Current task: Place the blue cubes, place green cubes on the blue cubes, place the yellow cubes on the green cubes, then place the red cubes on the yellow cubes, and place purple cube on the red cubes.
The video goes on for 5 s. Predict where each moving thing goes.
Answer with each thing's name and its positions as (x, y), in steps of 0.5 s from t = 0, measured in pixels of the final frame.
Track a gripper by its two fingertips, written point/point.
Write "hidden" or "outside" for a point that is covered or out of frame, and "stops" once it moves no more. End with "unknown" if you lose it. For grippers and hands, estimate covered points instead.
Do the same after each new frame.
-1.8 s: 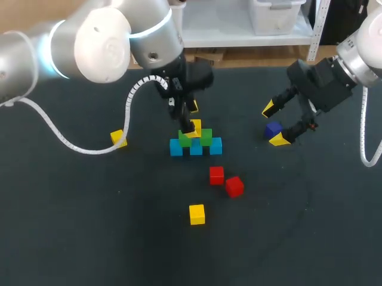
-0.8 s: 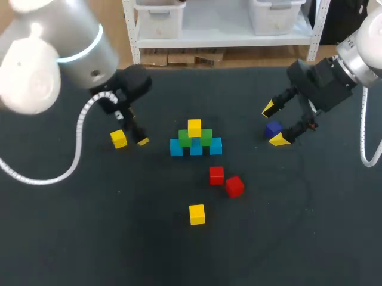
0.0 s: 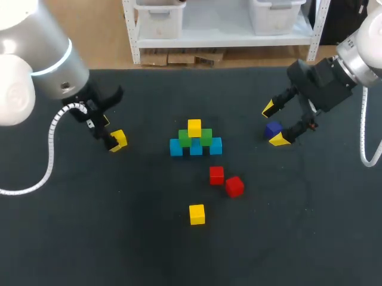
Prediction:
yellow cube: (119, 139) (119, 139) (122, 137) (131, 132) (146, 122) (163, 121) (172, 123) (176, 125) (180, 127) stops
robot's left gripper: (105, 125)/(116, 148) (108, 127)/(118, 149) (112, 134)/(116, 145) (122, 130)/(124, 138) (142, 117)/(141, 126) (159, 116)/(159, 125) (169, 121)/(169, 130) (172, 123)/(173, 131) (176, 123)/(176, 131) stops

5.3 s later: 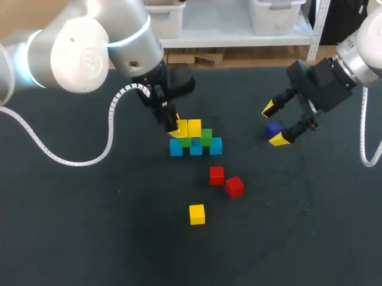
robot's left gripper: (177, 124)/(177, 133) (176, 124)/(177, 133) (176, 124)/(177, 133) (176, 123)/(177, 134) (168, 121)/(168, 136) (166, 130)/(166, 131) (170, 131)/(170, 131) (170, 132)/(170, 132) (161, 129)/(161, 129) (137, 121)/(135, 141) (116, 124)/(109, 153)

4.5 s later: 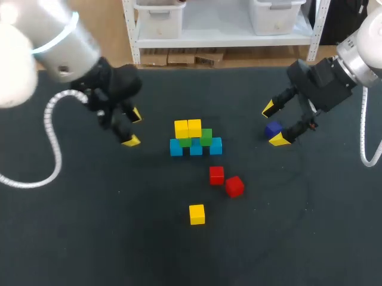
yellow cube: (197, 214) (197, 214) (197, 214) (197, 214) (197, 214) (197, 214) (197, 214) (197, 214) (202, 191) (222, 155) (230, 136)
robot's left gripper: (137, 121)/(135, 141) (116, 124)/(109, 153) stops
robot's right gripper: (272, 142)/(266, 116) (272, 142)/(266, 116) (272, 142)/(266, 116) (240, 176)/(232, 145) (221, 212)/(213, 178) (205, 226)/(200, 194) (202, 225)/(200, 200) (202, 218)/(200, 207) (205, 198)/(202, 187) (230, 149)/(227, 139) (236, 140)/(235, 130)

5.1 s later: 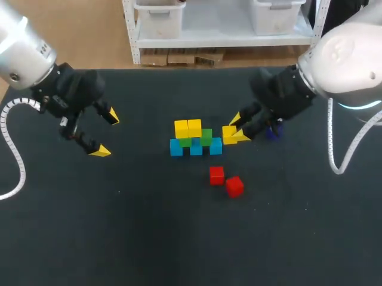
yellow cube: (230, 135) (218, 128) (210, 125) (208, 126) stops
robot's right gripper: (234, 137)/(233, 127) (222, 128)/(221, 119) (215, 127)/(213, 117) (212, 128)/(211, 119) (212, 130)/(211, 121) (212, 130)/(211, 121) (212, 130)/(211, 121) (212, 130)/(211, 121) (212, 130)/(211, 120) (213, 132)/(211, 116) (234, 138)/(228, 112)

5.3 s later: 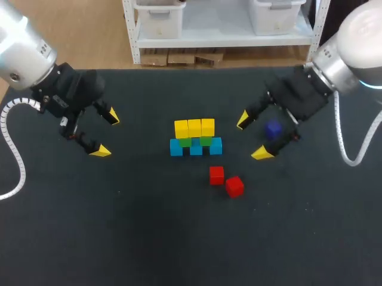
red cube: (235, 187) (235, 187) (235, 187) (237, 186) (241, 161) (228, 128) (210, 112) (204, 115) (203, 116) stops
robot's right gripper: (253, 155)/(240, 127) (253, 190)/(235, 162) (246, 195)/(229, 170) (238, 191)/(233, 182) (246, 170)/(242, 160) (231, 126)/(229, 115) (210, 114)/(208, 104) (205, 118)/(205, 108) (204, 120)/(204, 111) stops

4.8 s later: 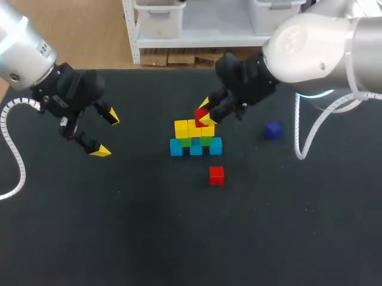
robot's right gripper: (203, 121)/(202, 112) (202, 121)/(202, 111) (203, 121)/(202, 111) (203, 120)/(203, 111) (204, 121)/(204, 111) (203, 121)/(203, 111) (201, 119)/(201, 110) (202, 124)/(201, 104) (225, 128)/(221, 101) (267, 131)/(260, 104) (288, 132)/(280, 103)

